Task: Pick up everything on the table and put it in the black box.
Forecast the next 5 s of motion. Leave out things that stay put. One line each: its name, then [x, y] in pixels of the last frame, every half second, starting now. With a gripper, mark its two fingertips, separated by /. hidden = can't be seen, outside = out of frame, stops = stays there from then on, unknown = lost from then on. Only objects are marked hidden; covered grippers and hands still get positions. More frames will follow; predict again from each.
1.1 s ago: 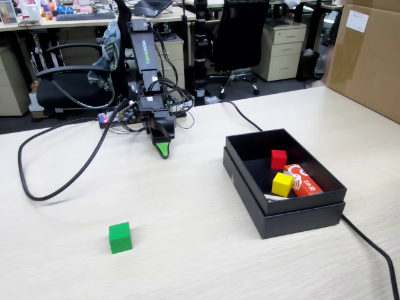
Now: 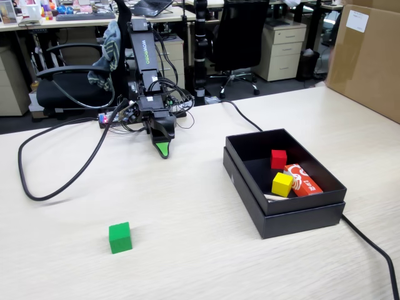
green cube: [121, 238] [121, 238] [121, 238] [121, 238] [121, 238] [121, 238] [121, 238] [121, 237] [120, 233] [120, 229] [159, 177]
black robot gripper: [166, 157]/[165, 157] [166, 157]/[165, 157] [166, 156]/[167, 154] [158, 151]/[163, 142] [142, 150]/[141, 147] [124, 188]/[116, 188] [122, 225]/[115, 234] [123, 229]/[118, 243] [122, 228]/[117, 242] [121, 227]/[115, 242] [159, 177]/[157, 188]

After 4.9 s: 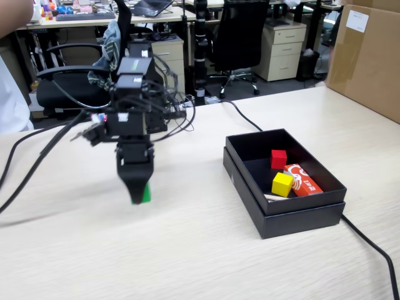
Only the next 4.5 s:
green cube: [140, 191] [233, 122] [256, 149] [258, 166] stops
black robot gripper: [141, 189]/[137, 202] [228, 127]/[238, 129] [252, 154]/[265, 157] [252, 164]/[273, 167] [228, 161]/[245, 157] [198, 157]/[208, 145] [168, 152]/[171, 133] [167, 157]/[166, 157] stops

